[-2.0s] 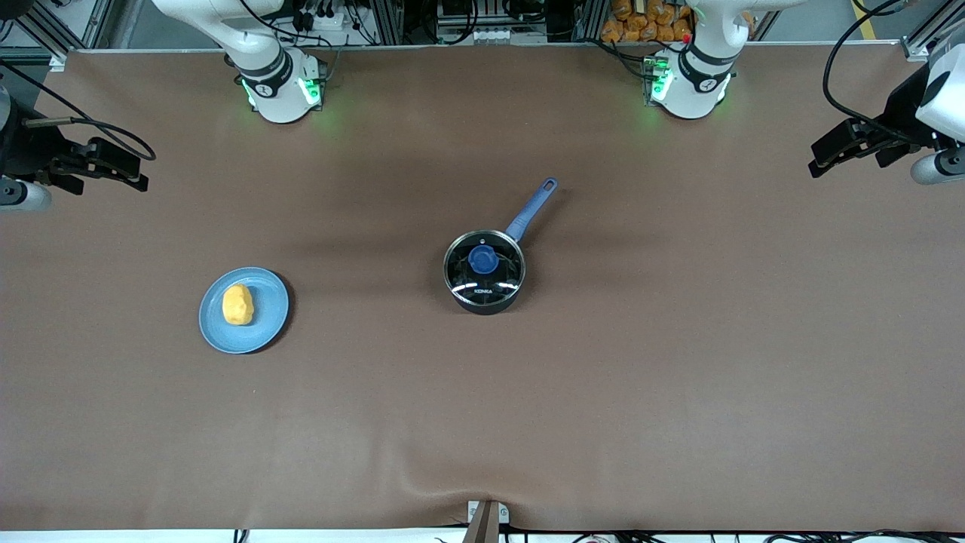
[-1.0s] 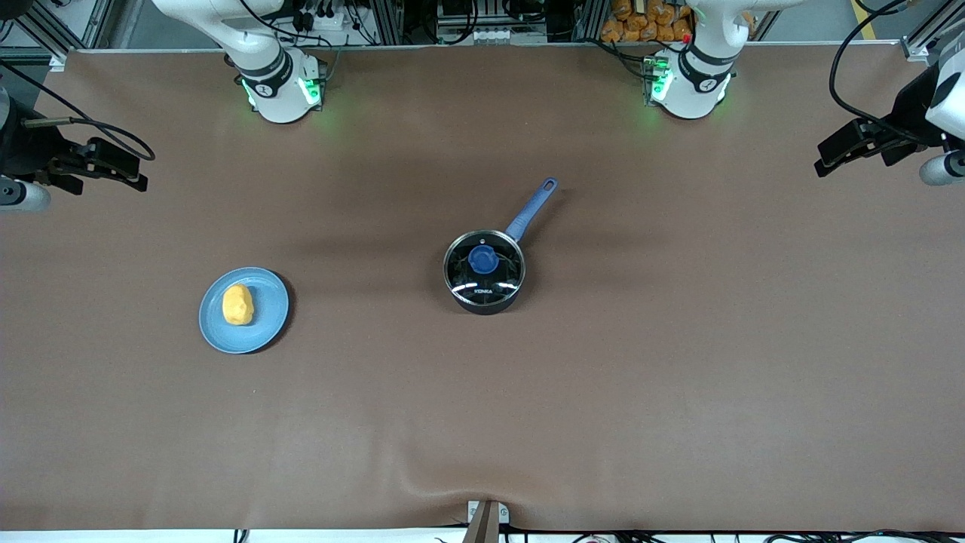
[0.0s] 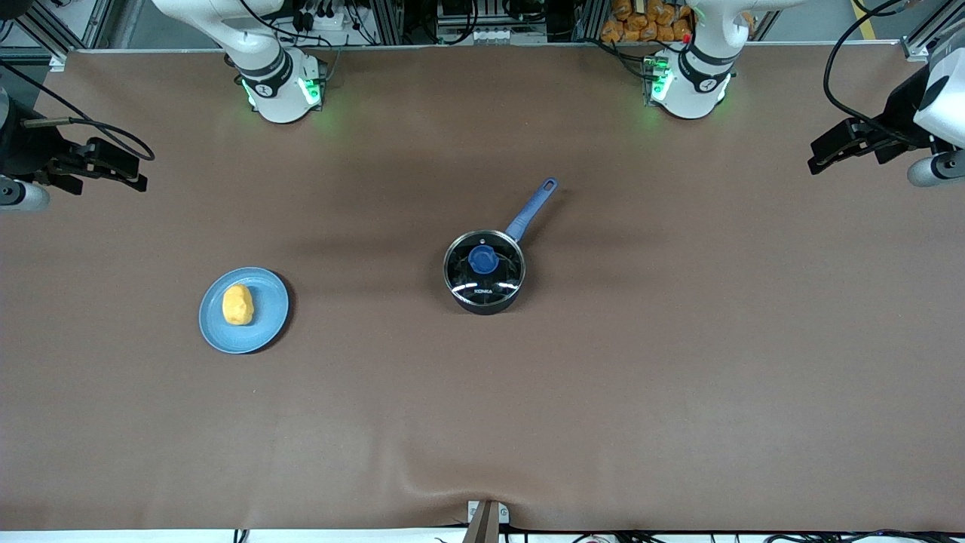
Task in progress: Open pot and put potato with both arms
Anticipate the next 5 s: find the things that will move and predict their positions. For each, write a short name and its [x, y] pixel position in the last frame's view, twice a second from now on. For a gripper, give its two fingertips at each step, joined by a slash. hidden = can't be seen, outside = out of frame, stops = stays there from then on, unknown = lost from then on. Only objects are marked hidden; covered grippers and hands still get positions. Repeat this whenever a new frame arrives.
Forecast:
robot's left gripper: [813, 170]/[874, 159] [817, 169]/[878, 158] [814, 169]/[875, 158] [814, 169]/[875, 158] [795, 177]/[856, 168] [748, 190]/[808, 186] [618, 214]/[673, 209] [500, 241]/[549, 232] [472, 255]/[515, 241] [465, 267]/[504, 250] [463, 268]/[502, 252]
robot's right gripper: [84, 189]/[143, 185] [84, 188]/[143, 185] [85, 189]/[144, 186] [108, 217]/[162, 215] [156, 259]/[204, 257] [183, 288]/[226, 283] [186, 301]/[227, 296] [199, 306]/[238, 301] [216, 311]/[254, 306] [222, 311]/[253, 307] [225, 311]/[247, 308]

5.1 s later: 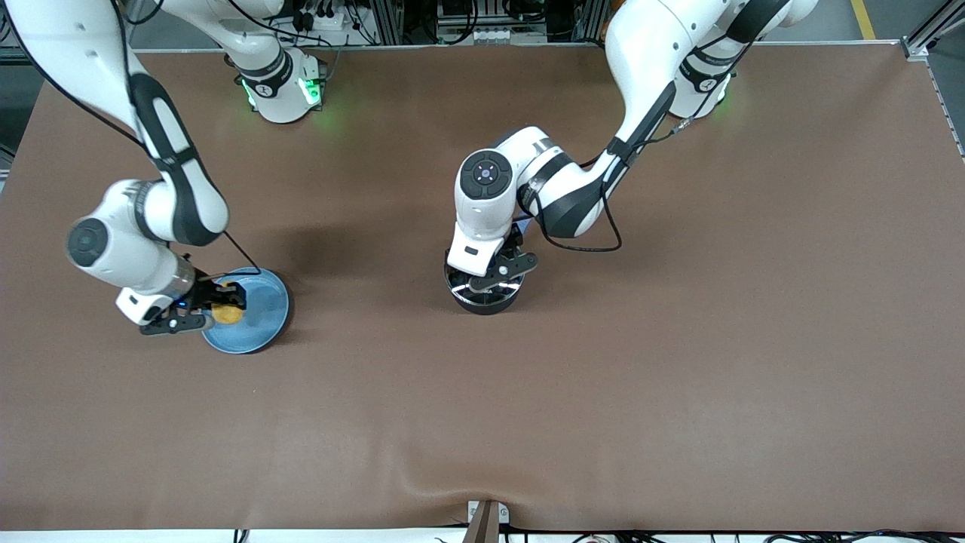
yellow potato: [228, 305] [171, 261] [114, 200] [113, 187] [160, 189] [309, 213] [415, 249] [460, 265] [480, 272] [486, 277] [487, 281]
glass lid with blue knob: [484, 267] [484, 267] [486, 269] [515, 286] [600, 309] [677, 325] [686, 330] [690, 324] [701, 315] [697, 306] [694, 303]
robot's left gripper: [463, 268]/[502, 252] [467, 268]/[499, 254] [470, 268]/[495, 257] [498, 282]/[524, 268] [595, 309]/[624, 295] [671, 327]/[701, 318] [676, 331]/[703, 323] [678, 328]/[704, 320] [696, 318]/[721, 311] [693, 304]/[718, 299] [688, 304]/[725, 298]
robot's right gripper: [219, 309]/[242, 305] [162, 262]/[189, 258] [105, 201]/[134, 195] [103, 194]/[132, 190] [156, 190]/[187, 190] [300, 215]/[330, 215] [410, 250]/[438, 249] [455, 264]/[480, 262] [472, 273]/[496, 271] [476, 279]/[498, 277] [469, 280]/[503, 278]

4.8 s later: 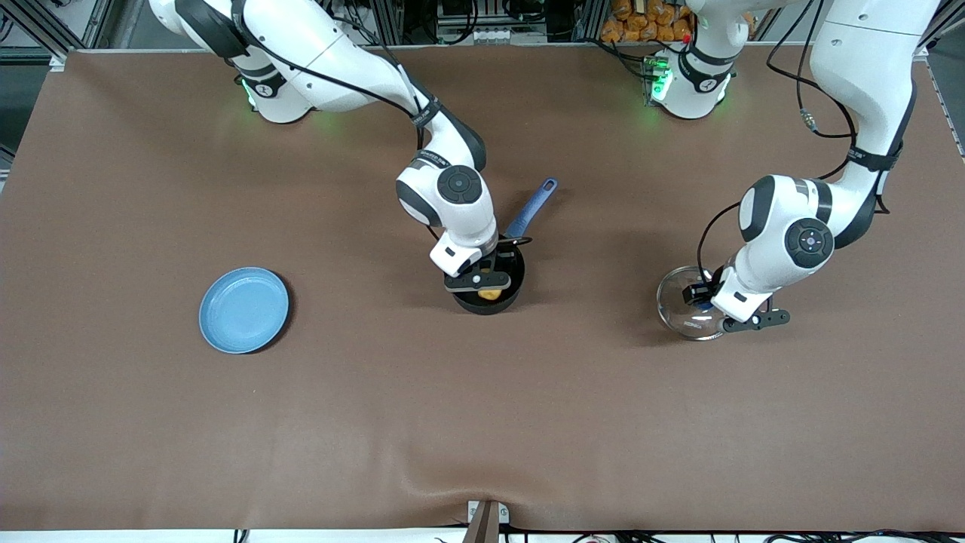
robot's left gripper: [690, 301]/[717, 297] [704, 321]/[744, 314] [757, 334]/[805, 323] [786, 310]/[841, 298] [803, 261]/[864, 248] [803, 248]/[863, 235] [806, 238]/[867, 224] [811, 201]/[871, 188] [815, 190]/[875, 176] [814, 179]/[878, 171] [826, 174]/[892, 173]
robot's right gripper: [471, 279]/[502, 277] [468, 284]/[501, 282] [440, 259]/[472, 260] [316, 197]/[347, 198] [173, 175]/[208, 172] [85, 181]/[123, 176] [88, 210]/[135, 204] [71, 214]/[130, 207] [69, 220]/[129, 215] [86, 207]/[144, 201] [88, 206]/[146, 200]

